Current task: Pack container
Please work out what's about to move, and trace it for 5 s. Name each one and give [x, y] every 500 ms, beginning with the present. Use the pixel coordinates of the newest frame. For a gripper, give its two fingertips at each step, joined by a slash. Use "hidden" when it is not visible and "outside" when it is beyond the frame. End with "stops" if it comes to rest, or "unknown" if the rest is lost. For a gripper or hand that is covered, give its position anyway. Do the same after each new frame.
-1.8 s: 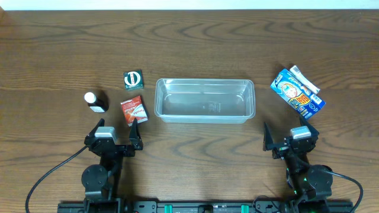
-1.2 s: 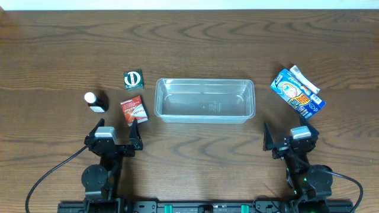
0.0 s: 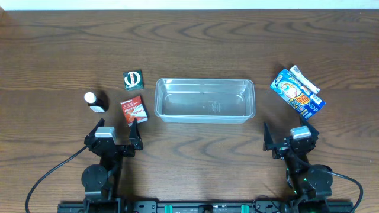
blue printed box: [298, 93] [298, 93] [298, 93] [298, 93] [298, 93] [298, 93] [298, 91] [275, 69] [244, 73] [230, 88] [222, 96]
right gripper: [265, 122]/[300, 117] [266, 120]/[303, 114] [284, 104]/[326, 92] [287, 100]/[323, 91] [289, 96]/[319, 90] [291, 94]/[314, 89] [292, 92]/[309, 87] [272, 78]/[284, 68] [244, 85]/[250, 70] [232, 98]/[234, 82] [226, 103]/[227, 88]

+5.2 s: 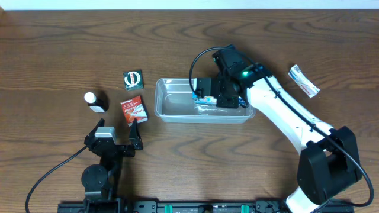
blue printed box: [220, 98] [224, 98] [224, 102] [223, 106] stops
right gripper: [224, 105]/[225, 91] [228, 104]/[229, 89] [228, 107]/[231, 91] [229, 109]/[235, 90] [228, 106]/[238, 89] [255, 88]/[260, 70] [285, 83]/[299, 72] [298, 83]/[314, 75] [300, 83]/[312, 78] [300, 83]/[310, 79] [276, 76]/[283, 68]

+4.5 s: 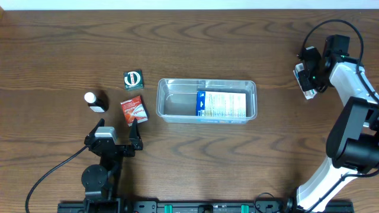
slim white box: [305, 81] hidden hidden hidden [228, 95] stops
left gripper: [102, 119]/[136, 118] [102, 119]/[136, 118] [102, 119]/[136, 118] [102, 119]/[136, 118] [102, 119]/[136, 118] [102, 119]/[136, 118] [102, 119]/[136, 118] [102, 119]/[136, 118] [102, 119]/[136, 118] [102, 125]/[136, 122] [102, 116]/[133, 108]
right gripper: [300, 83]/[310, 79] [274, 75]/[282, 67] [254, 84]/[258, 74] [245, 92]/[247, 82] [236, 99]/[236, 90] [235, 99]/[236, 88] [234, 98]/[236, 87] [235, 77]/[244, 64] [314, 55]/[317, 34] [320, 63]/[324, 43] [320, 63]/[324, 43]

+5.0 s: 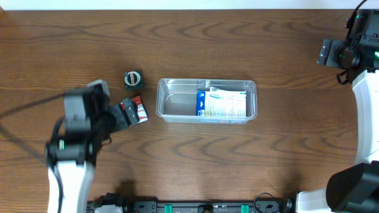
red and white medicine box: [134, 111] [134, 111] [134, 111] [134, 111] [134, 111] [133, 112] [132, 111] [135, 101] [149, 92] [162, 97] [174, 102]
left gripper: [102, 116]/[133, 108] [110, 115]/[142, 105] [111, 113]/[142, 103] [114, 115]/[146, 106] [114, 114]/[145, 106] [118, 114]/[144, 107] [119, 112]/[142, 106] [122, 100]/[146, 95] [137, 89]/[159, 86] [152, 93]/[170, 92] [167, 98]/[181, 98]

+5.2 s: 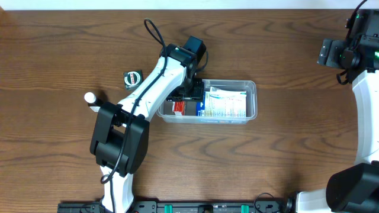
red and white medicine box: [179, 104] [179, 104] [179, 104] [179, 104] [180, 104] [184, 104] [189, 104] stops
left gripper: [174, 99]/[185, 100] [174, 99]/[185, 100] [172, 98]/[188, 99] [171, 96]/[191, 98] [172, 96]/[191, 98] [176, 97]/[194, 98] [178, 97]/[197, 99] [177, 95]/[195, 98] [180, 93]/[195, 97] [185, 99]/[200, 104] [186, 102]/[200, 106]

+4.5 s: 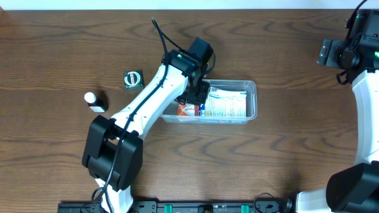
red and white medicine box: [188, 105] [188, 105] [188, 105] [185, 104] [179, 104] stops
left gripper: [185, 99]/[200, 104] [186, 102]/[200, 106] [186, 103]/[200, 107] [183, 103]/[196, 106] [177, 101]/[191, 105] [176, 95]/[191, 99] [159, 86]/[178, 89] [138, 77]/[162, 77] [117, 67]/[146, 66] [118, 74]/[145, 71] [119, 80]/[144, 77]

